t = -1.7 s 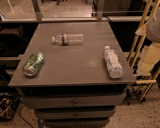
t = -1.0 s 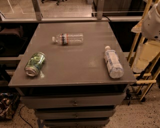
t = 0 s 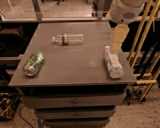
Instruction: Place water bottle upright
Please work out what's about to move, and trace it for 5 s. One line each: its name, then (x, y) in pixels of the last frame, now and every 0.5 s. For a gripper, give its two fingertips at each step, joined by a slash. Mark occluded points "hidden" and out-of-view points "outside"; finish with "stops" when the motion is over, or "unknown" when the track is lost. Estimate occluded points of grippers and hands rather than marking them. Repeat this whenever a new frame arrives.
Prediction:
robot gripper with yellow fingers: (114, 53)/(106, 18) (113, 52)/(106, 17) (105, 47)/(98, 15) (91, 43)/(88, 15) (82, 41)/(81, 17) (75, 42)/(75, 19) (72, 43)/(72, 22) (72, 44)/(71, 24) (73, 45)/(72, 25) (72, 47)/(70, 27) (71, 47)/(69, 28)

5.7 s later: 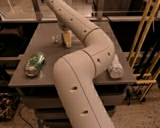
clear plastic water bottle: (69, 39) (69, 39) (69, 38) (69, 36) (69, 35) (69, 34) (68, 31) (67, 28) (65, 26) (61, 26) (57, 27)
robot gripper with yellow fingers: (69, 47)/(67, 29) (69, 46)/(67, 30) (69, 45)/(68, 31) (70, 42)/(68, 33) (70, 41)/(68, 33) (69, 40)/(68, 31) (68, 38)/(68, 29) (68, 35)/(67, 26) (65, 33)/(66, 24) (62, 34)/(63, 24) (58, 35)/(59, 24)

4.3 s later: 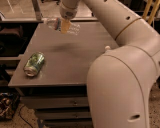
clear plastic water bottle: (63, 26) (59, 27) (54, 28) (56, 27) (57, 27) (60, 26) (64, 26) (66, 26) (67, 26) (67, 28) (66, 29)
robot gripper with yellow fingers: (63, 33)/(64, 24) (59, 34)/(60, 24) (55, 35)/(56, 25) (56, 35)/(56, 25) (57, 35)/(57, 25) (58, 34)/(58, 25) (61, 33)/(61, 24) (63, 33)/(63, 24) (64, 33)/(63, 25) (64, 34)/(63, 26) (63, 35)/(63, 27)

